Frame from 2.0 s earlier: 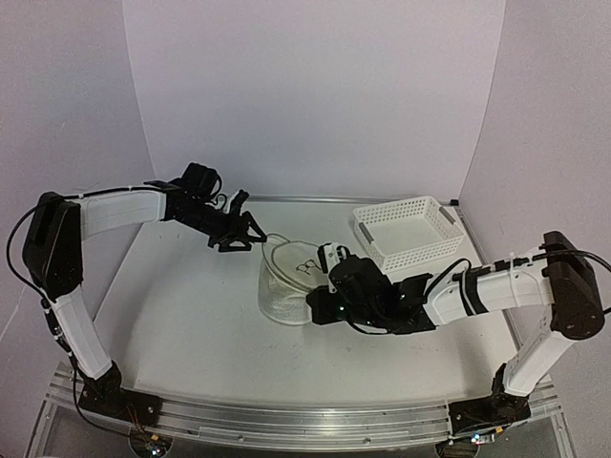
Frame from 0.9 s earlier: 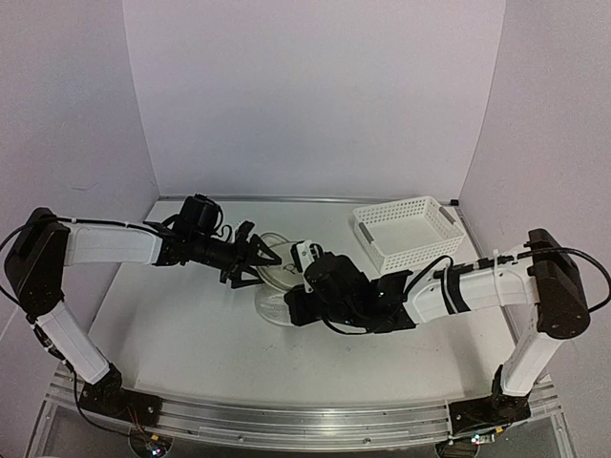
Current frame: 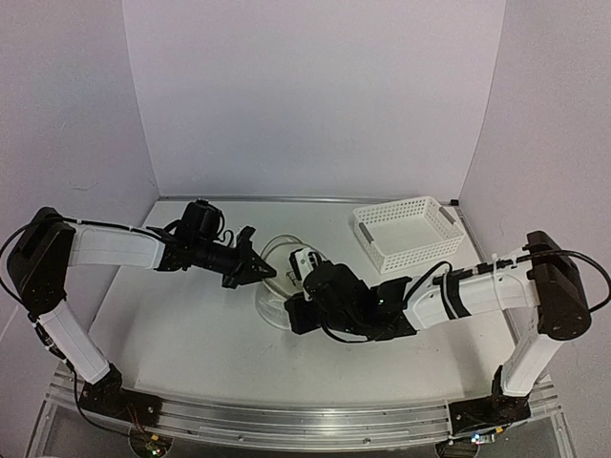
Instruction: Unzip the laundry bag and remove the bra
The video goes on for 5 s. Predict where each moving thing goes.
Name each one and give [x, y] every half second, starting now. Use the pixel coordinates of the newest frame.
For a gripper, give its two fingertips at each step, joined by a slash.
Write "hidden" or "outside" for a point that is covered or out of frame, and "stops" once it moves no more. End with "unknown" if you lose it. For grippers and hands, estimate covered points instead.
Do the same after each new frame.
white mesh laundry bag: [290, 282] [291, 282] [290, 281] [291, 282] [291, 286] [291, 290] [293, 289] [296, 289] [292, 290] [289, 294] [282, 297]
robot's left gripper: [274, 274]/[274, 274] [277, 276]/[277, 276] [274, 272]/[274, 272] [274, 269]/[274, 269] [275, 270]/[275, 270] [273, 276]/[273, 276] [273, 276]/[274, 275] [269, 273]/[277, 267] [260, 257]/[269, 249] [259, 262]/[268, 254] [256, 279]/[259, 277]
robot's right gripper: [288, 306]/[289, 305] [300, 306]/[302, 306] [296, 307]/[317, 301] [319, 279]/[346, 272] [320, 264]/[345, 262] [310, 265]/[327, 267] [311, 263]/[312, 263] [317, 264]/[317, 264] [312, 264]/[313, 264] [302, 275]/[302, 274] [293, 289]/[293, 287]

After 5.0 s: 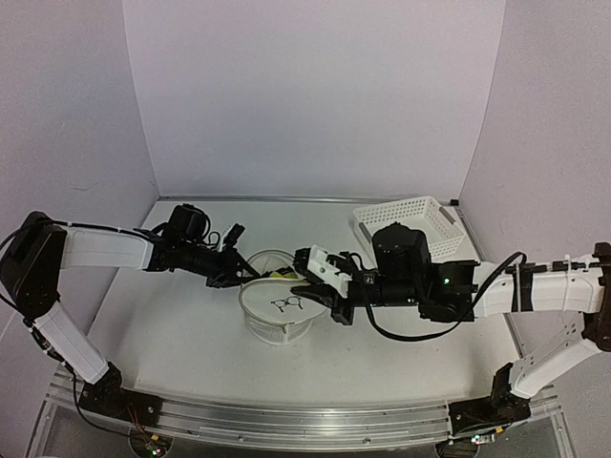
white mesh laundry bag: [282, 297] [278, 299] [275, 300] [271, 302] [272, 305] [277, 309] [284, 312] [288, 317] stops
yellow bra with black straps: [280, 282] [277, 278] [274, 274] [271, 270] [270, 270] [271, 272] [271, 277] [272, 281] stops
robot's left gripper: [257, 279]/[258, 278] [252, 273]/[252, 273] [251, 251]/[251, 251] [246, 248]/[246, 248] [246, 249]/[246, 249] [250, 262]/[250, 262] [250, 269]/[250, 269] [251, 275]/[251, 275] [253, 277]/[253, 277] [254, 279]/[254, 279] [254, 286]/[254, 286]
robot's right gripper: [293, 290]/[293, 289] [284, 332]/[284, 331] [283, 343]/[283, 342] [289, 357]/[289, 339] [303, 372]/[304, 345] [283, 302]/[294, 280] [264, 291]/[276, 279] [266, 283]/[283, 274] [273, 275]/[293, 267] [272, 280]/[293, 273] [272, 287]/[284, 283]

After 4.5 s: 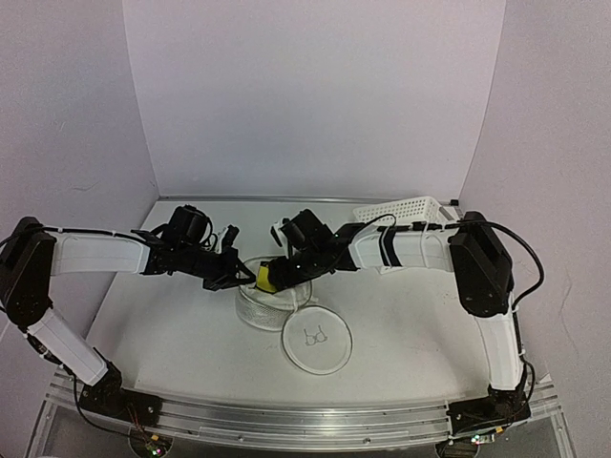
white mesh laundry bag: [294, 316] [291, 320] [291, 323] [295, 326] [290, 330] [290, 333] [290, 335] [294, 334] [295, 330] [295, 324] [296, 323]
yellow bra with black straps: [275, 280] [274, 283] [274, 286] [273, 292] [268, 298] [269, 300] [269, 304] [267, 303] [266, 300] [269, 294] [271, 294]
robot's left gripper: [254, 279]/[254, 279] [254, 288]/[254, 288] [255, 292]/[255, 292] [251, 286]/[258, 282] [247, 273]/[261, 267] [250, 275]/[255, 274] stops
robot's right gripper: [271, 280]/[293, 273] [273, 287]/[283, 284] [281, 288]/[282, 288] [282, 286]/[282, 286] [275, 290]/[275, 289] [276, 288]/[276, 287] [272, 297]/[272, 296] [281, 289]/[282, 289] [273, 301]/[277, 293] [271, 300]/[281, 276] [272, 276]/[280, 257]

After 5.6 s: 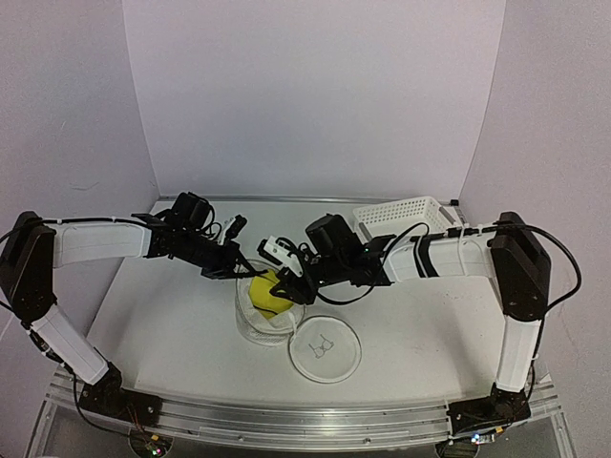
white mesh laundry bag: [297, 323] [297, 322] [295, 324] [300, 322] [302, 324] [303, 326] [305, 327] [308, 326] [314, 320] [332, 304] [349, 291]
yellow bra with black straps: [271, 294] [271, 294] [269, 296] [273, 291] [277, 283] [281, 274] [289, 262] [306, 242] [328, 222] [355, 208] [377, 203]
robot's left gripper: [254, 274]/[254, 274] [254, 274]/[254, 274] [254, 274]/[254, 274] [253, 273]/[253, 273] [253, 275]/[253, 275] [253, 277]/[253, 277] [255, 278]/[255, 278] [260, 280]/[260, 280] [279, 265]/[279, 265] [312, 240]/[312, 240] [325, 243]/[325, 243]
robot's right gripper: [272, 293]/[278, 279] [270, 292]/[278, 277] [273, 285]/[273, 285] [280, 274]/[280, 274] [287, 287]/[287, 287] [292, 264]/[292, 264] [310, 226]/[311, 225] [344, 181]/[344, 181] [381, 144]/[381, 144] [409, 130]/[410, 130] [435, 128]/[435, 128]

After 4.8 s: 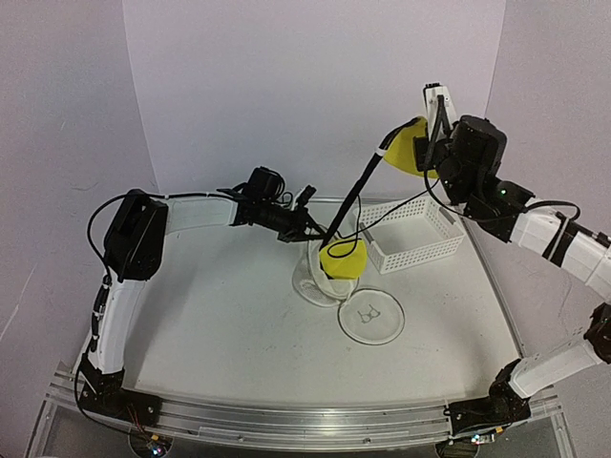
yellow bra with black straps: [375, 199] [379, 210] [371, 231] [373, 247] [374, 246] [374, 246] [375, 247] [375, 248] [374, 250] [382, 230] [401, 214]
robot's left gripper: [325, 237]/[325, 237] [324, 248]/[324, 248] [323, 253]/[323, 253] stops
robot's right gripper: [430, 126]/[430, 126] [439, 140]/[439, 140] [420, 181]/[420, 181] [415, 205]/[424, 205] [406, 185]/[425, 186] [370, 208]/[387, 214] [349, 226]/[363, 236] [345, 230]/[352, 236] [353, 235]/[353, 235] [379, 197]/[379, 197] [413, 173]/[413, 173]

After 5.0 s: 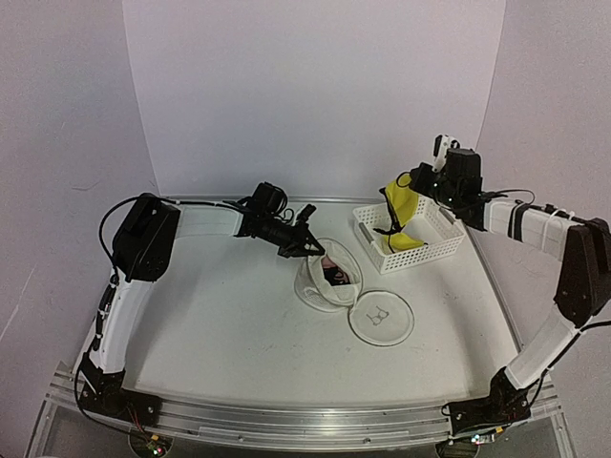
white mesh laundry bag: [353, 294] [353, 294] [353, 294] [353, 295] [350, 299] [340, 300] [333, 304] [324, 311] stops
yellow bra with black straps: [401, 214] [400, 231] [400, 237] stops
pink and black bra: [333, 273] [333, 273] [333, 274] [332, 275] [325, 280] [311, 283] [302, 288] [289, 295] [282, 300] [281, 303] [281, 305]
robot's left gripper: [324, 254]/[324, 254] [323, 254]/[323, 254] [322, 256]/[322, 256] [321, 258]/[321, 258] [310, 273]/[310, 273] [295, 275]/[295, 275] [287, 282]/[287, 282] [269, 291]/[269, 291] [256, 295]/[256, 295] [253, 306]/[253, 306] [267, 316]/[267, 316]
robot's right gripper: [413, 173]/[413, 173] [408, 205]/[410, 207] [410, 211]/[425, 218] [416, 205]/[432, 211] [377, 211]/[393, 214] [321, 266]/[339, 264] [296, 283]/[315, 279] [284, 301]/[305, 297] [286, 301]/[306, 297] [285, 303]/[307, 299] [274, 308]/[298, 303]

